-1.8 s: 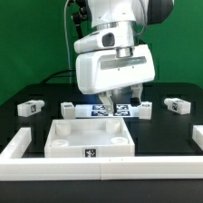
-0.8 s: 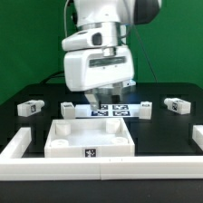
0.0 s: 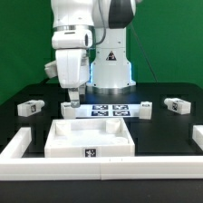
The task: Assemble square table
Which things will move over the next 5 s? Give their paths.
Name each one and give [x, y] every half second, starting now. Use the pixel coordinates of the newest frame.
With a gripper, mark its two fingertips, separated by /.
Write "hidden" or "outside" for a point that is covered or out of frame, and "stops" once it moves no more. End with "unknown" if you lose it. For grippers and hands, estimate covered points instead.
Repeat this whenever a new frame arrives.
white square tabletop: [89, 140] [89, 140] [89, 140] [89, 140] [84, 137] [104, 139] [123, 140] [145, 142] [164, 144] [165, 147] [165, 147]
gripper: [74, 107]/[77, 103] [83, 117]/[85, 111] [89, 131]/[90, 123] [89, 128]/[89, 126] [89, 127]/[89, 126] [109, 128]/[108, 128] [128, 130]/[127, 129] [144, 131]/[143, 130] [158, 133]/[157, 133] [159, 135]/[156, 132] [161, 139]/[154, 129]

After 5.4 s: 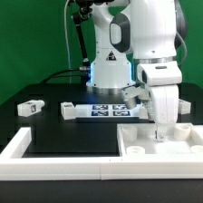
white table leg: [178, 106] [178, 106] [178, 106] [178, 106] [178, 106] [178, 106] [178, 106] [178, 106] [178, 106] [180, 96] [183, 86]
gripper: [161, 139]/[154, 129] [169, 115]/[168, 108] [177, 106]/[186, 101] [186, 102]/outside [182, 102]/[201, 97] [183, 102]/[201, 97] [181, 104]/[200, 100] [175, 106]/[193, 103] [180, 105]/[188, 104] [181, 104]/[189, 102] [180, 71]/[191, 70]

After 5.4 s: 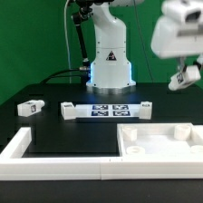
white table leg: [185, 78] [184, 73] [184, 68] [172, 78] [158, 92] [189, 96] [186, 103] [194, 112] [199, 121] [201, 128] [201, 131]
gripper: [184, 76]/[194, 74] [178, 53]/[190, 52] [177, 53]/[190, 52] [163, 61]/[176, 60] [150, 77]/[164, 76] [179, 80]/[193, 77] [176, 88]/[191, 86] [183, 98]/[199, 96] [188, 105]/outside [190, 111]/outside [191, 116]/outside

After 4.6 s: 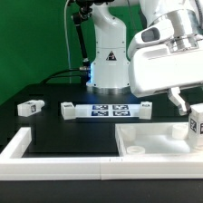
gripper: [190, 113]/outside [192, 115]/outside [186, 117]/outside [182, 118]/outside [186, 117]/outside [192, 118]/outside [183, 116]/outside [183, 123]/outside [191, 122]/outside [192, 121]/outside [201, 119]/outside

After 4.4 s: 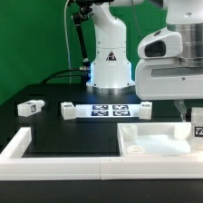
gripper: [192, 121]/outside [199, 119]/outside [201, 119]/outside [184, 118]/outside [181, 127]/outside [192, 125]/outside [190, 124]/outside [201, 121]/outside [188, 117]/outside [184, 120]/outside [190, 124]/outside

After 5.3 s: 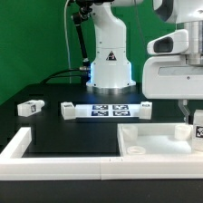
white table leg: [201, 134] [201, 134] [201, 134] [201, 134] [201, 134] [201, 134] [200, 135] [201, 135] [201, 134] [201, 134] [198, 134]
gripper: [195, 124]/outside [201, 123]/outside outside [193, 125]/outside [186, 126]/outside [190, 127]/outside [192, 126]/outside outside outside [200, 122]/outside [175, 129]/outside

